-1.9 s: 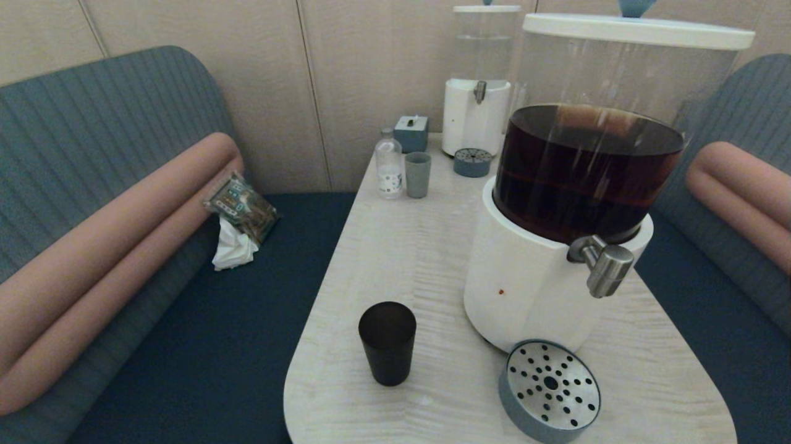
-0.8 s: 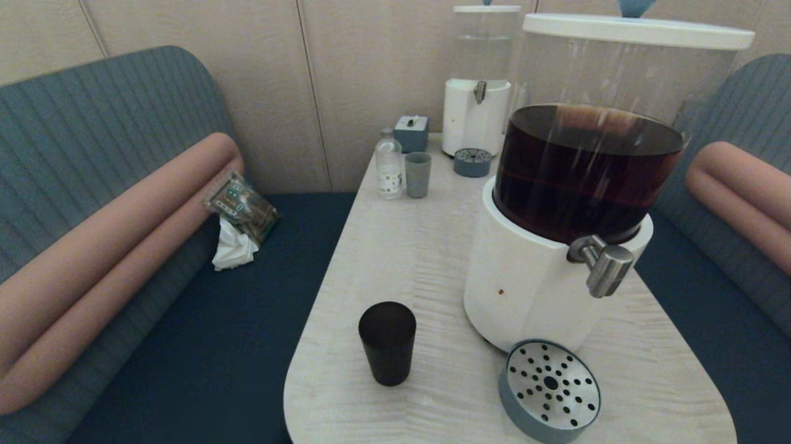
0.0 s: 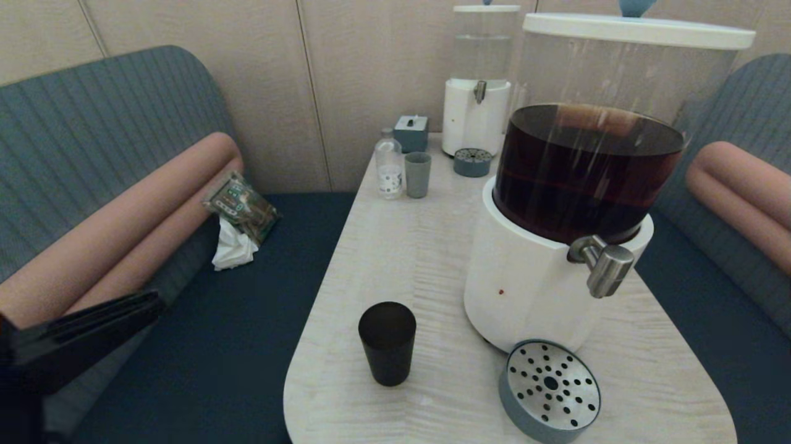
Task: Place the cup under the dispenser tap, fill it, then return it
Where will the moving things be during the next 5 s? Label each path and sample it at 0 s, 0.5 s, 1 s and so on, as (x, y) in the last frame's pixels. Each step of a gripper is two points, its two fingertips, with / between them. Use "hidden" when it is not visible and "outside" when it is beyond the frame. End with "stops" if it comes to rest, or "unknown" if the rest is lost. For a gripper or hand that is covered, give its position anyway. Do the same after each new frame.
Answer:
robot's left gripper: (157, 294)/(157, 296) (242, 281)/(243, 282) (275, 317)/(289, 339) (288, 340)/(307, 375) (311, 344)/(316, 401) (334, 321)/(339, 376) (351, 313)/(357, 364) (373, 305)/(381, 356) (384, 311)/(391, 363) (395, 308)/(402, 362) (400, 303)/(409, 355)

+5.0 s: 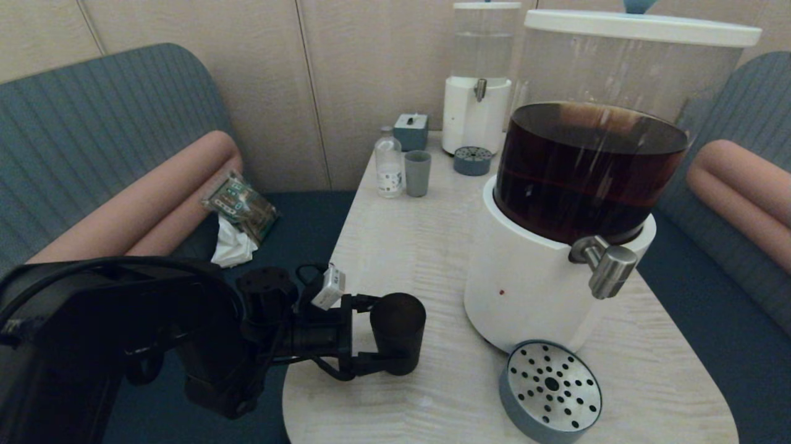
black cup: (398, 333) (398, 326) (397, 327) (427, 336) (502, 322) (527, 329) (543, 340) (556, 349) stops
robot's left gripper: (400, 303)/(409, 355) (404, 311)/(410, 344) (403, 311)/(409, 342) (432, 319)/(437, 359) (508, 301)/(524, 345) (531, 311)/(549, 354) (552, 320)/(570, 363) (553, 329)/(570, 372) stops

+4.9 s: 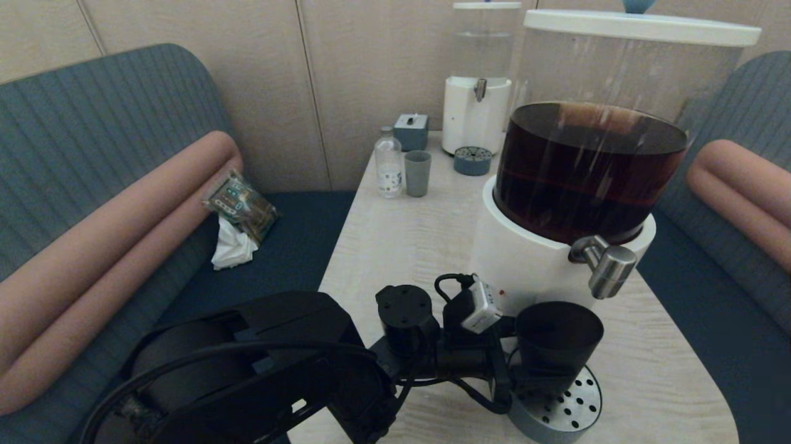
robot's left gripper: (553, 327)/(571, 367) (553, 330)/(570, 370) (552, 332)/(570, 372) (550, 330)/(572, 380) (549, 325)/(577, 389) (549, 323)/(579, 393) (539, 332)/(570, 407) (523, 350)/(554, 432) (516, 344)/(547, 418) (529, 372)/(531, 375) (534, 367)/(534, 368)

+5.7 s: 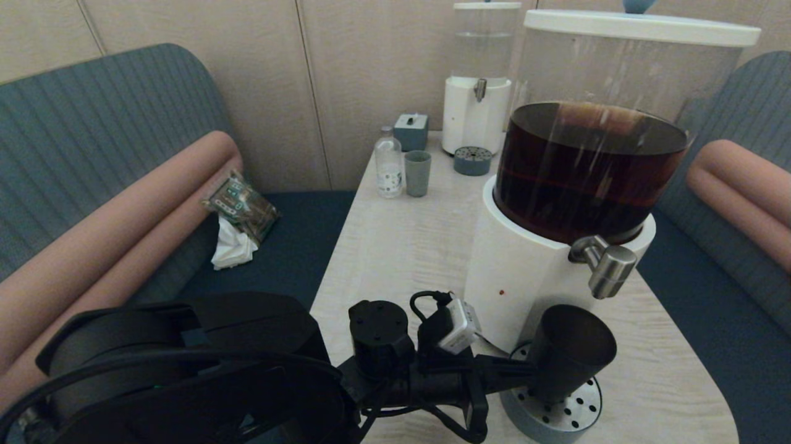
robot's left gripper: (535, 368)/(536, 369) (536, 369)/(537, 370) (517, 374)/(518, 375) (461, 313)/(462, 314) (336, 202)/(337, 202) (151, 138)/(152, 139) outside outside outside outside outside

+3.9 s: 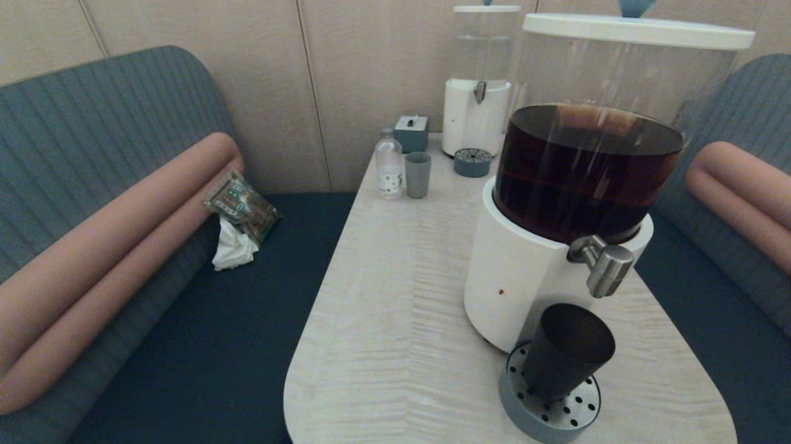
robot's right gripper: outside outside outside outside outside outside outside outside outside outside (760, 203)/(761, 203)

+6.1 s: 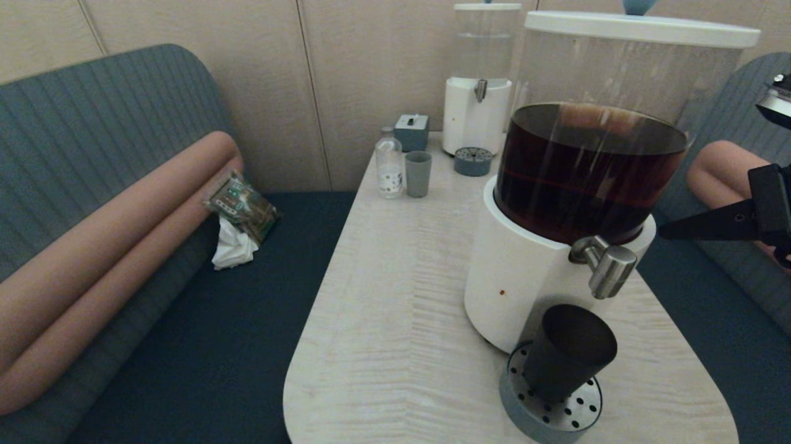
robot's right gripper: (660, 224)/(661, 225) (648, 232)/(649, 233) (639, 236)/(640, 236) (631, 241)/(632, 241) (625, 246)/(625, 246) (618, 251)/(618, 251) (606, 244)/(607, 244) (595, 255)/(596, 255) (591, 260)/(592, 260) (593, 255)/(594, 255) (593, 243)/(594, 243)

